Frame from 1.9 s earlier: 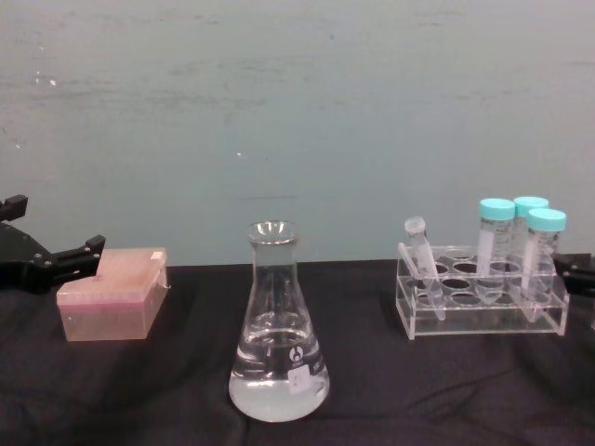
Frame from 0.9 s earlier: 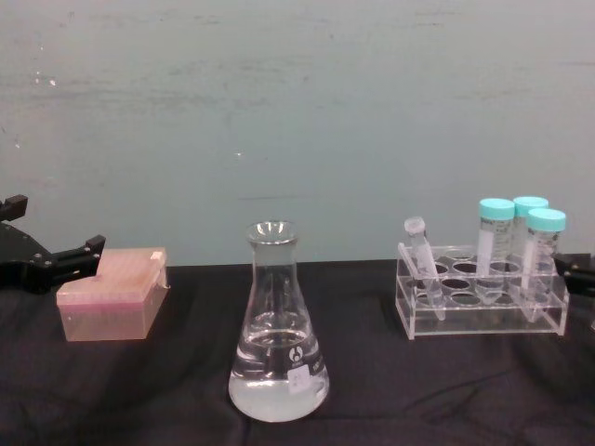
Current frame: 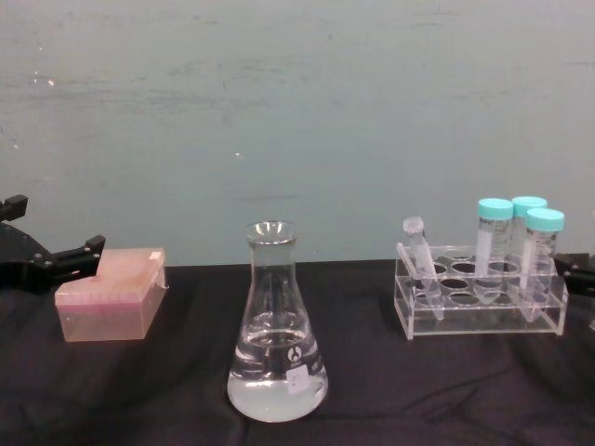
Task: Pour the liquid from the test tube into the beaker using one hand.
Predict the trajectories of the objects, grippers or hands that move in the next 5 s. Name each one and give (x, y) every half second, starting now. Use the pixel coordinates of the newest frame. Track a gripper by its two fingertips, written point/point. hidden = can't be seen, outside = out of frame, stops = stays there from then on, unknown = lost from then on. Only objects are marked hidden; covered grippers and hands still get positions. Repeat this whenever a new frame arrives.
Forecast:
right gripper: (557, 260)/(593, 219) (549, 251)/(593, 208) (478, 209)/(536, 163) (410, 223)/(466, 174) (379, 242)/(432, 195) (378, 256)/(429, 210) (379, 268)/(429, 220) (384, 267)/(428, 225) (392, 255)/(420, 234) (398, 249)/(414, 239) (399, 248)/(415, 238)

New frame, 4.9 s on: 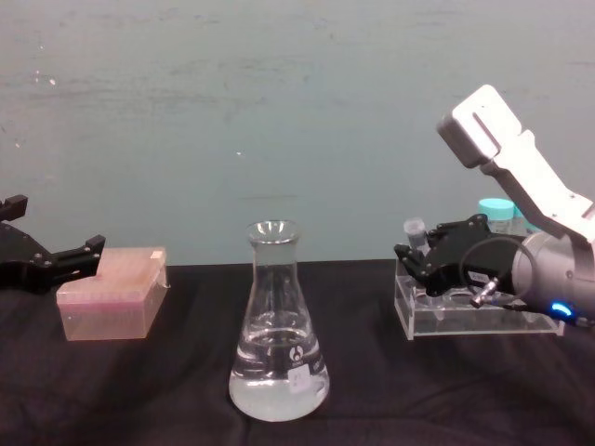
small clear test tube: (426, 268) (428, 263) (419, 238) (411, 171) (367, 136) (340, 138) (330, 148) (322, 159) (315, 169) (313, 174) (313, 177)
right gripper: (399, 249)/(415, 239) (399, 243)/(415, 233) (392, 218)/(410, 208) (385, 150)/(404, 142) (336, 119)/(354, 108) (310, 131)/(325, 113) (300, 147)/(311, 125) (292, 162)/(300, 138) (284, 177)/(288, 151) (283, 185)/(284, 158) (283, 192)/(283, 164)

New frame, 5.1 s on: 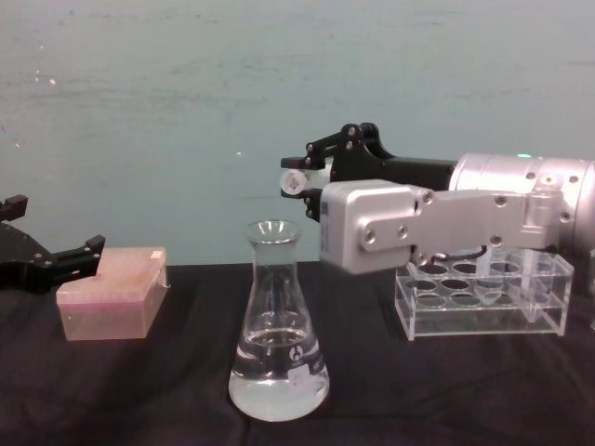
small clear test tube: (313, 177) (306, 175) (303, 175) (302, 176) (302, 178) (301, 180) (310, 160) (349, 131) (405, 133) (427, 171) (439, 195)
right gripper: (283, 192)/(283, 164) (282, 191)/(277, 164) (280, 191)/(272, 165) (279, 192)/(271, 166) (280, 194)/(270, 168) (279, 196)/(268, 171) (282, 171)/(280, 145) (315, 127)/(325, 106) (373, 113)/(391, 103) (401, 148)/(419, 140) (415, 169)/(434, 161)

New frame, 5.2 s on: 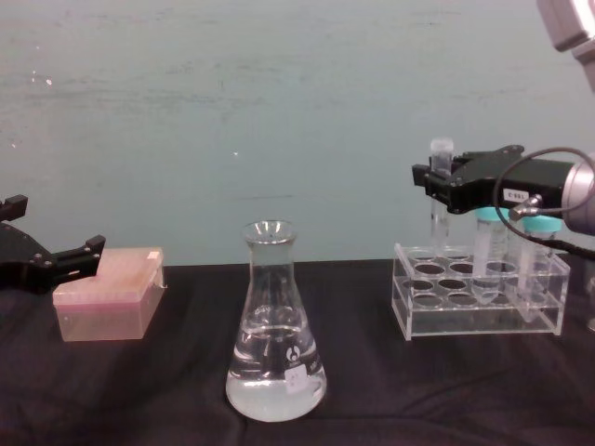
small clear test tube: (440, 199) (431, 213) (427, 227) (425, 238) (425, 243) (426, 257) (426, 265) stops
right gripper: (416, 173)/(435, 165) (408, 188)/(426, 180) (404, 202)/(422, 194) (401, 214)/(419, 205) (402, 220)/(419, 211) (398, 224)/(421, 211) (392, 227)/(424, 208) (388, 230)/(430, 206) (383, 233)/(435, 203) stops

